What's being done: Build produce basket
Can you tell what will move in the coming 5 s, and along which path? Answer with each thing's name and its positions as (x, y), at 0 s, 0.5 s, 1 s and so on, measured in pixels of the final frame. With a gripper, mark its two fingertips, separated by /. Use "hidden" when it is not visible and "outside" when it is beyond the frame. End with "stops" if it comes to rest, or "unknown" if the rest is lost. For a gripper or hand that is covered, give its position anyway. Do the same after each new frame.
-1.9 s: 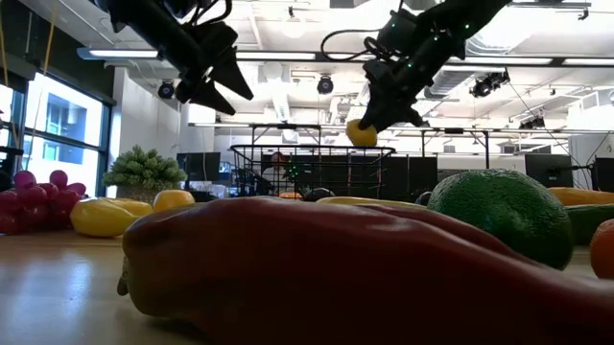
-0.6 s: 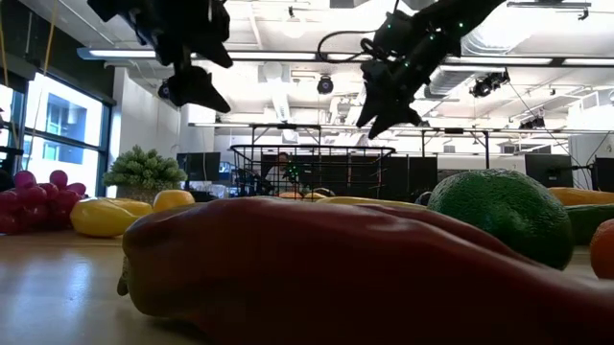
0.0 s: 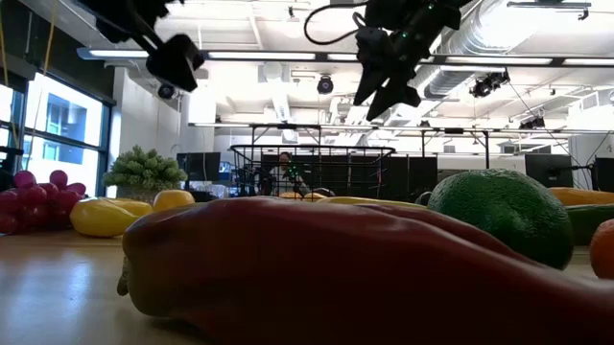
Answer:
yellow bell pepper: hidden hidden hidden hidden hidden hidden (2, 217) (7, 220) (114, 164) (223, 110) (270, 90)
robot's left gripper: (192, 86)/(133, 30) (149, 67)/(11, 3) (97, 106)/outside (65, 165)/outside (60, 195)/outside (40, 228)/outside (19, 232)/outside (18, 232)/outside (146, 170)/(103, 166) (249, 115)/(242, 110) (281, 89)/(286, 84)
robot's right gripper: (356, 106)/(367, 119) (352, 94)/(365, 112) (351, 91)/(365, 109) (350, 91)/(365, 109) (351, 92)/(366, 110) (351, 92)/(366, 110) (351, 92)/(366, 110) (351, 92)/(366, 110) (351, 94)/(366, 112) (347, 84)/(360, 101) (346, 86)/(359, 101)

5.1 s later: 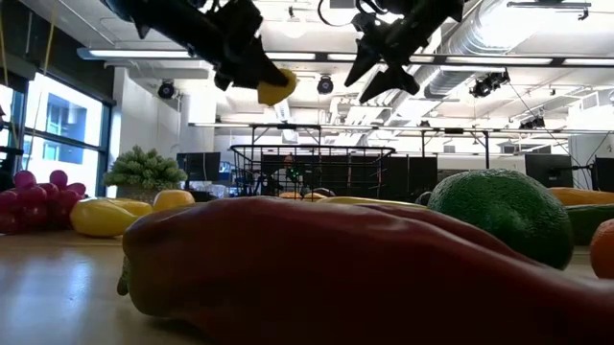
yellow bell pepper: (276, 87) (272, 115) (280, 137) (276, 155) (268, 196) (264, 205) stops
robot's left gripper: (280, 91)/(286, 86) (276, 117)/(283, 114) (280, 142)/(288, 140) (279, 147)/(287, 146) (272, 146)/(286, 148) (271, 123)/(285, 120) (262, 87)/(277, 79) (255, 97)/(269, 87) (247, 116)/(261, 104) (237, 129)/(251, 116) (235, 130)/(250, 118)
robot's right gripper: (347, 87)/(360, 101) (354, 95)/(366, 106) (360, 101)/(373, 111) (377, 115)/(392, 122) (392, 123)/(411, 130) (428, 134)/(442, 139) (443, 156)/(455, 162) (441, 186)/(454, 189) (450, 205)/(463, 206) (452, 210)/(464, 212) (448, 202)/(456, 205)

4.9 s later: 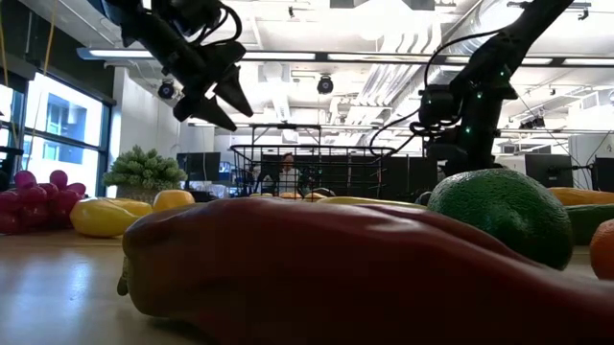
dark avocado: hidden (415, 163) (385, 110) (366, 101) (356, 132) (353, 148) (353, 195) hidden hidden hidden hidden
robot's left gripper: (236, 129)/(251, 117) (235, 131)/(249, 118) (236, 130)/(250, 116) (236, 130)/(250, 116) (236, 130)/(250, 116) (236, 130)/(250, 116) (228, 137)/(243, 123) (215, 145)/(238, 124) (210, 143)/(237, 119) (183, 150)/(215, 132) (162, 173)/(199, 160)
robot's right gripper: (452, 209)/(460, 211) (428, 162)/(436, 166) (386, 101)/(393, 107) (369, 101)/(375, 107) (359, 136)/(365, 141) (356, 147)/(365, 153) (354, 146)/(366, 154) (354, 146)/(366, 154) (348, 127)/(361, 137) (347, 124)/(360, 134) (352, 129)/(366, 139)

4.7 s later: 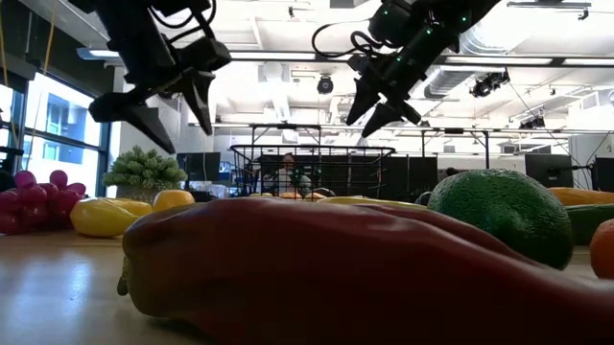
small yellow-orange fruit: (174, 207) (174, 207) (174, 207) (170, 205) (215, 161) (259, 120) (264, 119) (260, 127) (262, 139) (263, 185) (261, 194)
robot's left gripper: (174, 154)/(208, 137) (157, 185)/(195, 175) (156, 204)/(197, 195) (154, 218)/(186, 214) (213, 172)/(238, 159) (265, 122)/(281, 108) (260, 129)/(273, 121) (259, 133)/(267, 132) (260, 133)/(267, 133) (257, 133)/(267, 133) (254, 102)/(265, 98)
robot's right gripper: (348, 125)/(361, 136) (352, 129)/(366, 139) (352, 129)/(365, 139) (353, 130)/(366, 139) (351, 119)/(364, 129) (349, 113)/(362, 124) (348, 112)/(362, 124) (346, 112)/(362, 126) (343, 105)/(362, 122) (348, 101)/(369, 120) (352, 83)/(374, 107)

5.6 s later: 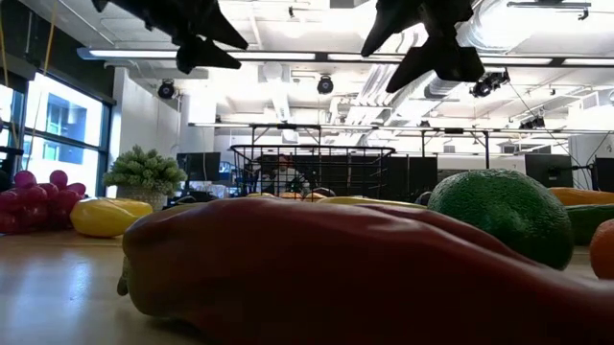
green lime: (500, 223) (500, 223) (500, 223) (500, 223) (500, 223) (500, 223) (499, 223) (484, 216) (423, 187) (362, 157) (312, 132)
robot's left gripper: (241, 66)/(247, 48) (233, 61)/(240, 30) (204, 67)/(216, 29) (187, 68)/(204, 28) (179, 97)/(200, 61) (179, 104)/(201, 69) (177, 104)/(200, 68) (177, 104)/(200, 68) (188, 105)/(210, 73) (203, 106)/(225, 83) (216, 109)/(232, 96)
robot's right gripper: (367, 61)/(389, 91) (385, 38)/(404, 94) (430, 45)/(415, 100) outside/(397, 18) (602, 24)/(422, 73) outside/(420, 169) (606, 250)/(426, 226) (550, 244)/(450, 231) (498, 225)/(441, 224) (379, 157)/(368, 169) (308, 123)/(319, 137)

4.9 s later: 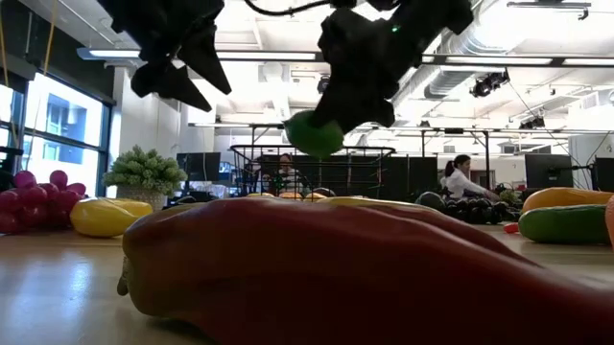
green lime: (314, 133) (307, 125) (306, 122) (301, 143) (299, 156) (286, 200) stops
robot's left gripper: (212, 110)/(230, 94) (224, 109)/(239, 99) (229, 109)/(246, 100) (229, 111)/(246, 101) (232, 115)/(248, 98) (217, 126)/(232, 102) (196, 115)/(184, 78) (162, 100)/(112, 59) (104, 86)/(17, 25) (6, 92)/outside outside
robot's right gripper: (315, 127)/(325, 140) (292, 111)/(304, 124) (303, 118)/(313, 128) (299, 138)/(308, 147) (296, 139)/(309, 151) (288, 120)/(302, 134) (292, 119)/(309, 134) (274, 89)/(294, 110) (271, 66)/(294, 92) (272, 48)/(298, 80) (277, 29)/(307, 67)

